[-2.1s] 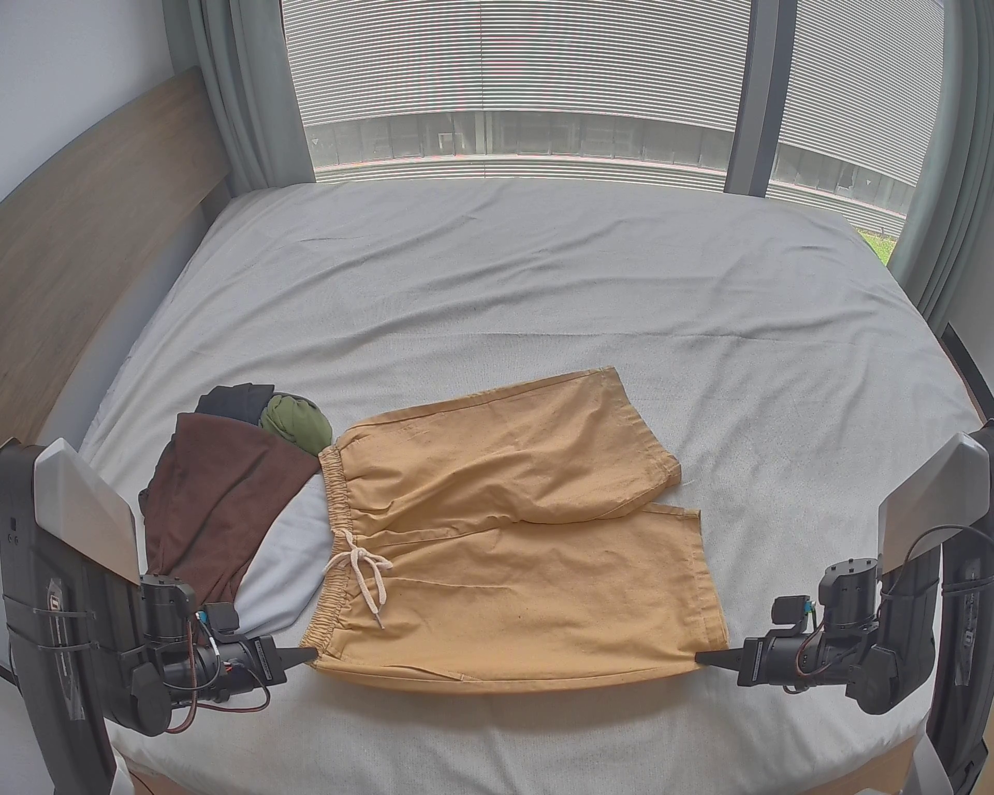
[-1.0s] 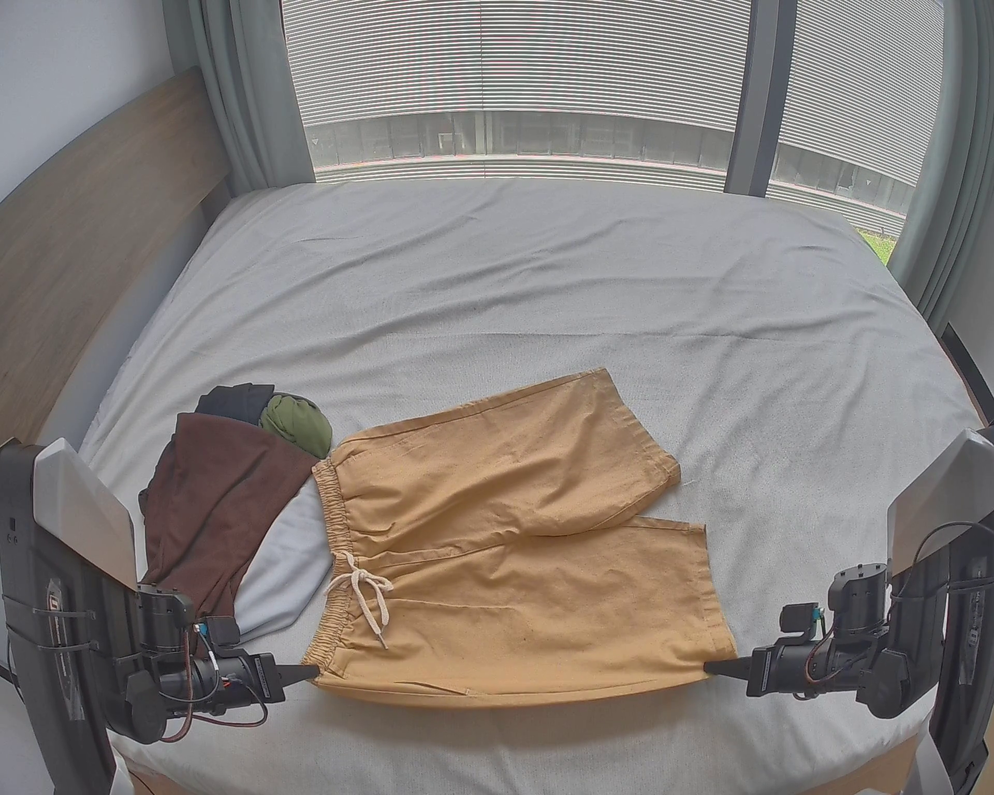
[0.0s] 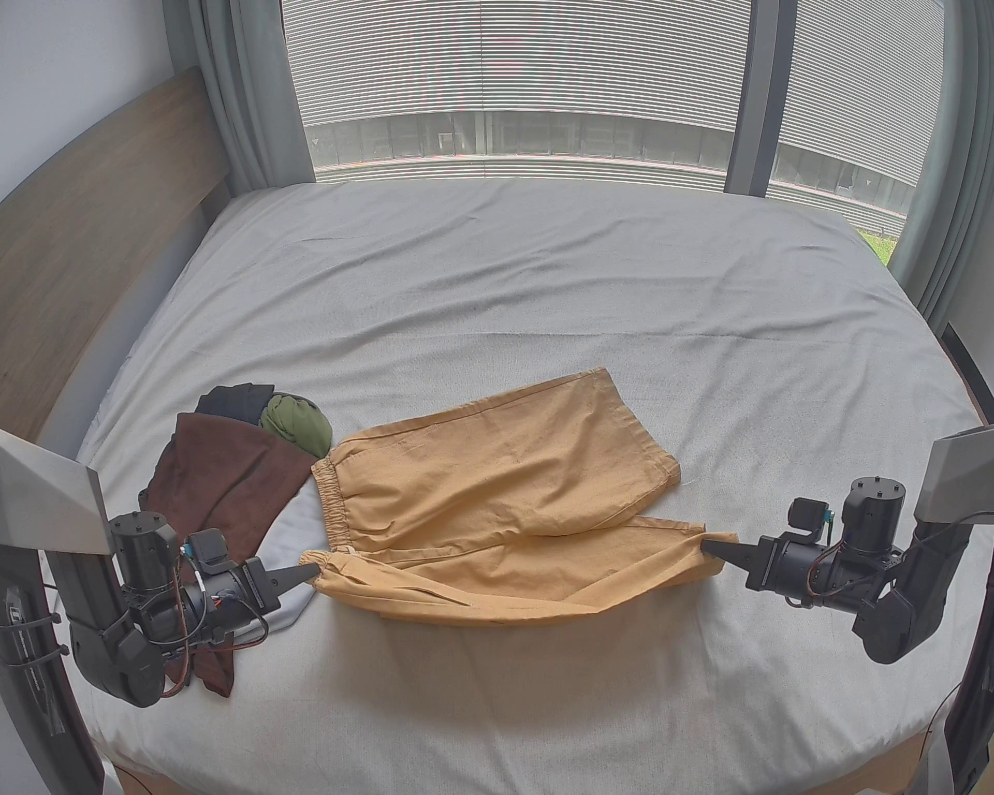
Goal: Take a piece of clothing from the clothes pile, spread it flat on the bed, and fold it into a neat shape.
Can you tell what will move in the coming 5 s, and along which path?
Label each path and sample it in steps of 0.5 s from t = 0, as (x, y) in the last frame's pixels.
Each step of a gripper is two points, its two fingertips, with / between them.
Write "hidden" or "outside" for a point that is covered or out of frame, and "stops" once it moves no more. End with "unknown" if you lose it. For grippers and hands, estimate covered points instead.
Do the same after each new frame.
tan drawstring shorts: (509, 511) (511, 502) (514, 491) (516, 480) (513, 470) (512, 466) (511, 463) (511, 462) (506, 462) (501, 464) (497, 469)
robot's left gripper: (312, 569)/(315, 567) (312, 552)/(315, 551) (311, 535)/(313, 533) (306, 504)/(309, 501) (308, 476)/(310, 473) (311, 476)/(313, 473) (310, 480)/(312, 477) (310, 463)/(312, 459) (312, 443)/(314, 439) (310, 446)/(312, 443) (296, 463)/(321, 423)
robot's right gripper: (705, 541)/(707, 541) (705, 505)/(707, 505) (701, 456)/(703, 456) (693, 401)/(695, 402) (683, 366)/(685, 367) (668, 351)/(670, 352) (653, 334)/(656, 335) (658, 341)/(660, 343) (643, 342)/(645, 343) (634, 351)/(637, 352) (621, 321)/(650, 336)

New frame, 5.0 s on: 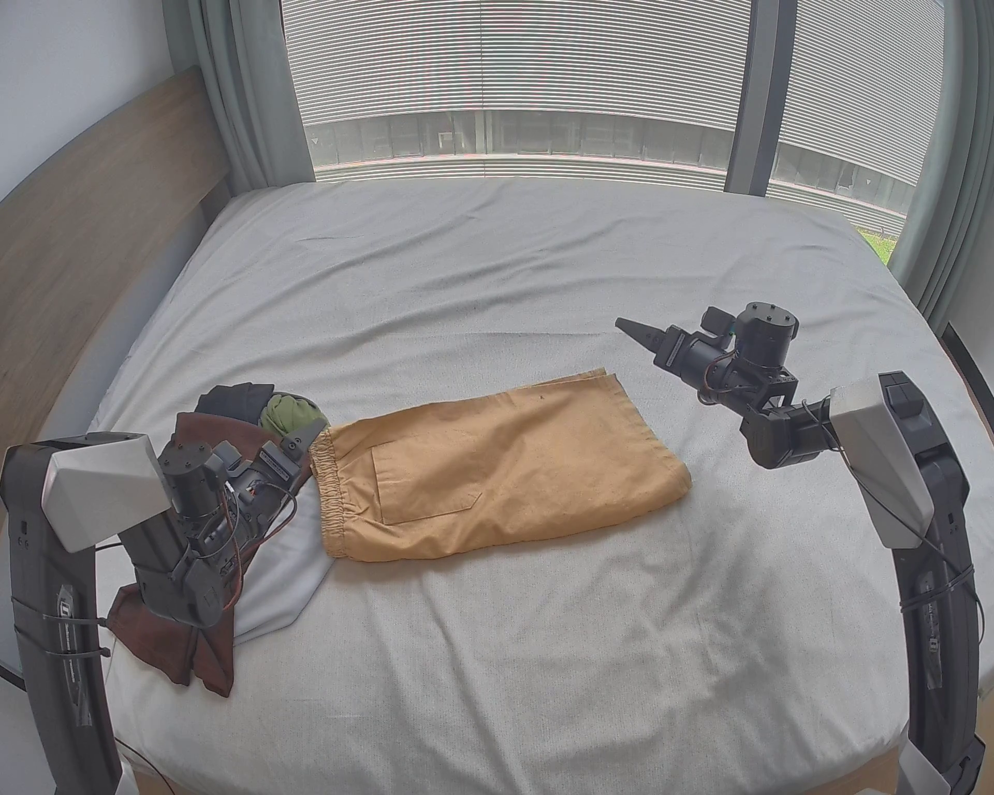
tan drawstring shorts: (497, 469) (497, 469) (497, 469) (497, 469) (497, 469) (497, 469) (497, 469) (497, 469) (499, 474) (504, 488) (513, 505)
robot's left gripper: (296, 463)/(321, 423) (287, 453)/(314, 411) (290, 453)/(325, 423) (295, 464)/(330, 436) (297, 473)/(333, 445) (296, 476)/(332, 448) (299, 483)/(335, 455) stops
robot's right gripper: (621, 321)/(650, 336) (625, 333)/(660, 356) (655, 393)/(684, 408) (659, 425)/(688, 440) (651, 465)/(681, 481) (647, 486)/(678, 503) (628, 496)/(660, 512) (584, 478)/(620, 494) (594, 490)/(603, 494) (597, 508)/(599, 509) (622, 541)/(624, 542)

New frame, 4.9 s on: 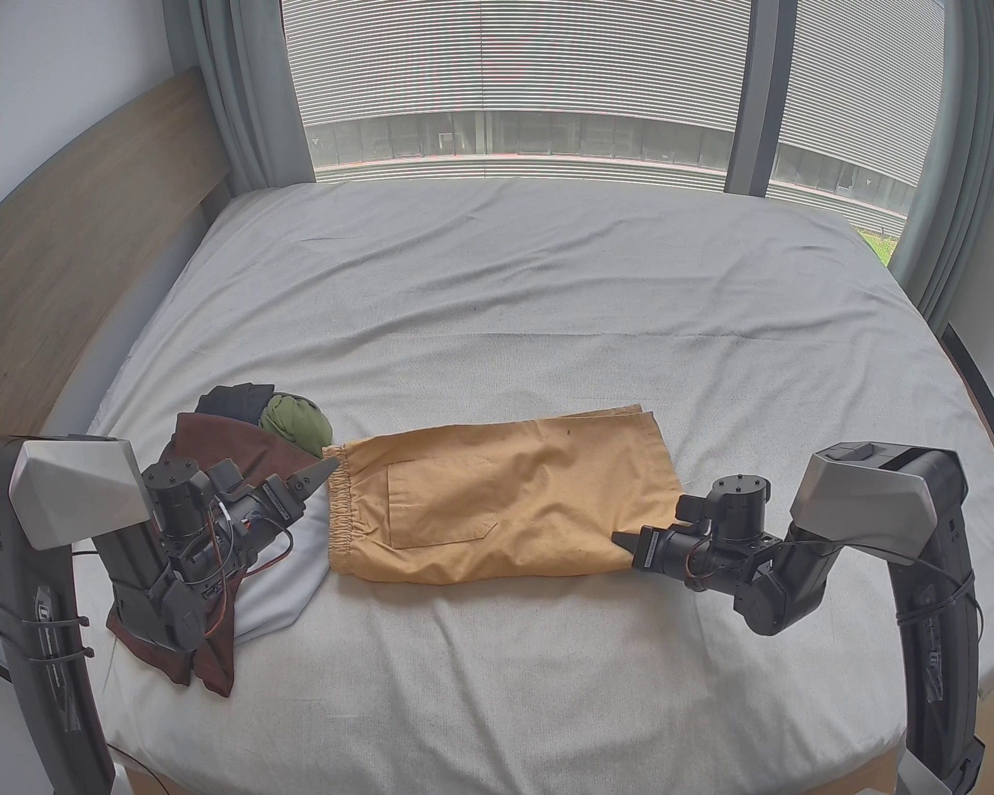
tan drawstring shorts: (508, 498) (533, 529) (559, 559) stops
robot's left gripper: (300, 489)/(336, 461) (297, 487)/(333, 458) (295, 485)/(330, 456) (300, 491)/(335, 463) (302, 493)/(337, 466) (310, 505)/(347, 478) (330, 537)/(367, 511) (363, 585)/(403, 558) (368, 612)/(413, 585) (385, 623)/(433, 591) (392, 600)/(440, 564)
robot's right gripper: (615, 532)/(617, 533) (655, 586)/(657, 586) (675, 606)/(677, 606) (652, 629)/(699, 623) (652, 682)/(703, 669) (623, 669)/(668, 644) (606, 601)/(648, 584) (627, 580)/(666, 568) (626, 580)/(665, 568) (628, 574)/(667, 562) (630, 568)/(669, 556)

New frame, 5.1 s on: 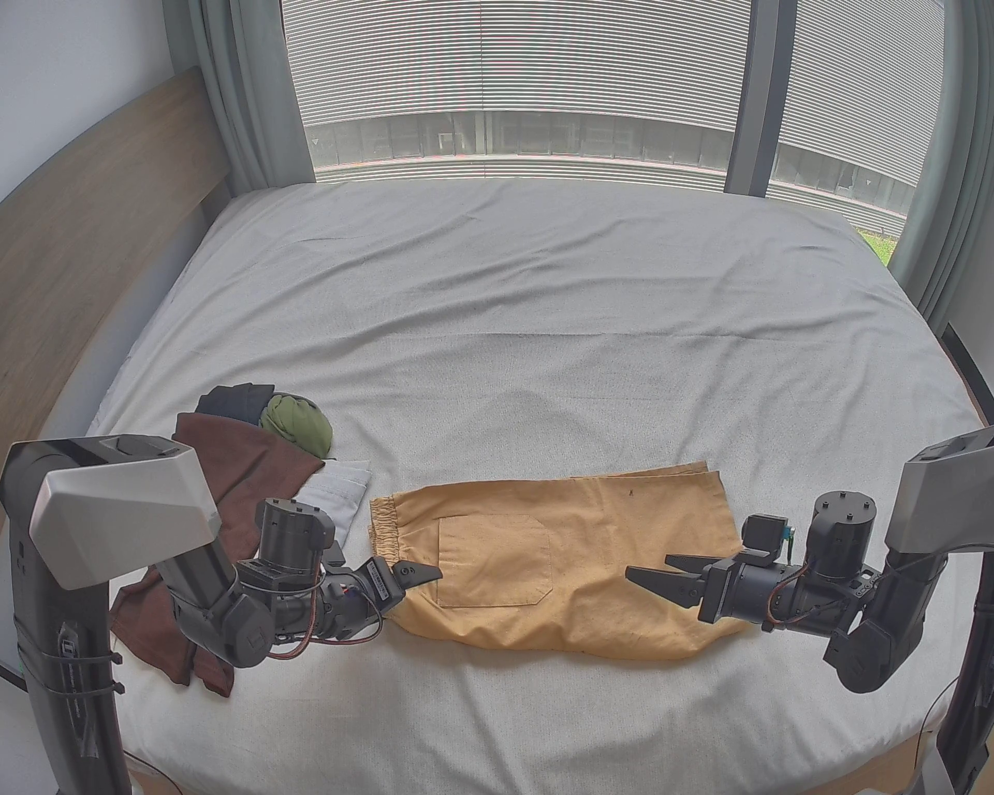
tan drawstring shorts: (564, 564) (564, 564) (564, 564) (564, 564) (564, 564) (564, 564) (539, 566) (527, 569) (517, 571) (508, 573) (523, 571)
robot's left gripper: (390, 607)/(439, 572) (379, 602)/(433, 565) (381, 570)/(430, 534) (373, 587)/(420, 554) (391, 574)/(438, 539) (413, 549)/(419, 544) (382, 550)/(388, 545) (340, 548)/(345, 543) (326, 544)/(331, 539) (354, 542)/(359, 538) (399, 533)/(405, 529)
robot's right gripper: (630, 567)/(669, 555) (628, 568)/(667, 555) (629, 565)/(668, 552) (628, 565)/(667, 552) (627, 565)/(666, 552) (628, 565)/(667, 552) (629, 565)/(668, 553) (626, 570)/(666, 558) (618, 567)/(660, 556) (616, 549)/(660, 541) (619, 545)/(663, 537)

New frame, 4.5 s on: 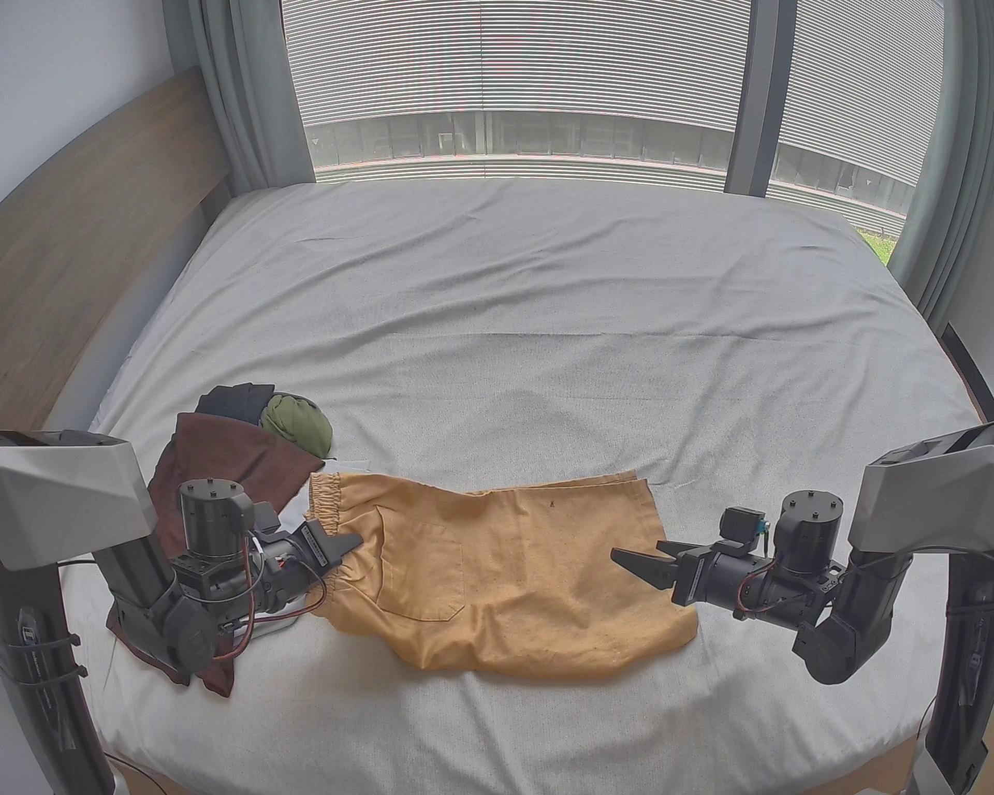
tan drawstring shorts: (508, 573) (523, 571) (539, 569) (558, 568) (572, 572) (578, 573) (581, 575) stops
robot's left gripper: (354, 542)/(359, 538) (399, 533)/(405, 529) (443, 515)/(450, 510) (496, 503)/(504, 498) (544, 508)/(553, 503) (580, 518)/(589, 513) (595, 529)/(604, 525) (573, 530)/(640, 499) (554, 525)/(619, 489) (479, 530)/(542, 496) (386, 521)/(435, 489)
robot's right gripper: (616, 549)/(660, 541) (619, 545)/(663, 537) (636, 527)/(679, 522) (655, 506)/(697, 504) (680, 479)/(719, 480) (684, 474)/(723, 475) (684, 473)/(723, 475) (684, 472)/(723, 474) (680, 490)/(720, 491) (669, 517)/(710, 516) (659, 538)/(700, 536)

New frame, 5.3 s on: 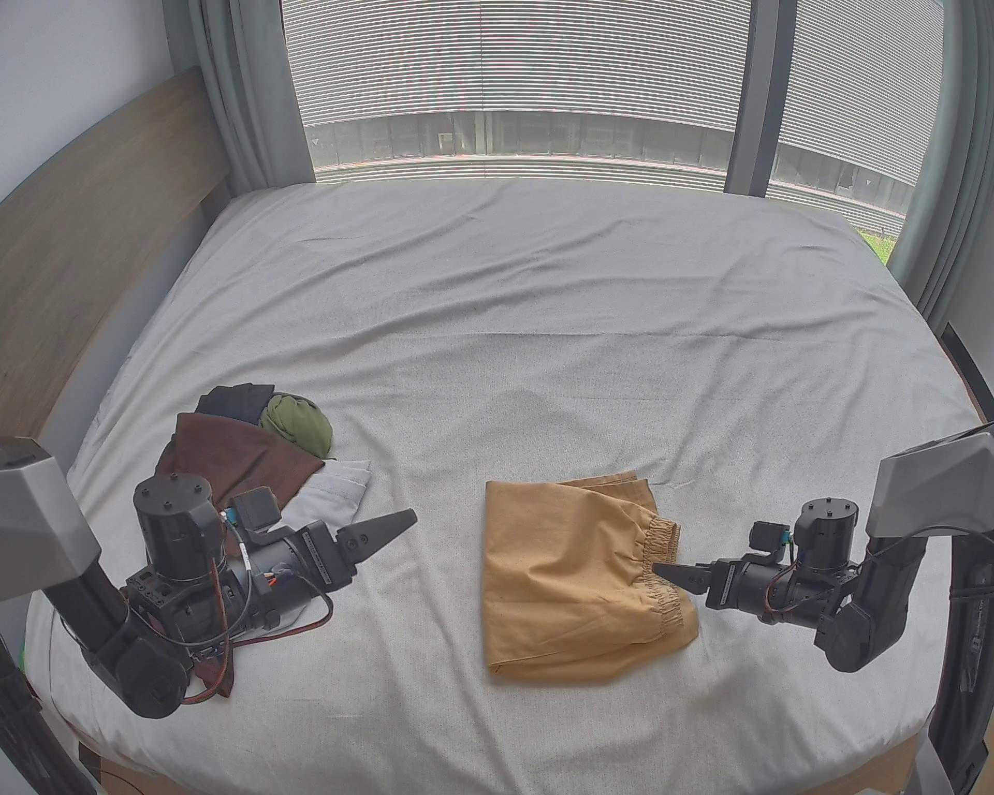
tan drawstring shorts: (582, 581) (582, 581) (582, 581) (581, 581) (580, 581) (579, 580) (574, 569) (565, 545) (554, 513) (541, 457) (536, 415)
robot's left gripper: (361, 536)/(411, 514) (357, 556)/(406, 544) (360, 562)/(409, 550) (362, 562)/(412, 551) (361, 562)/(411, 550) (354, 563)/(408, 562) (324, 564)/(384, 593) (316, 571)/(375, 600) (318, 577)/(376, 606) (320, 582)/(377, 611) (320, 585)/(378, 613)
robot's right gripper: (656, 562)/(698, 562) (654, 589)/(696, 590) (643, 598)/(684, 605) (620, 602)/(661, 610) (618, 602)/(659, 610) (635, 606)/(643, 607) (624, 603)/(634, 604) (613, 547)/(622, 549) (592, 481)/(601, 483) (577, 401)/(584, 405) (568, 353)/(575, 359)

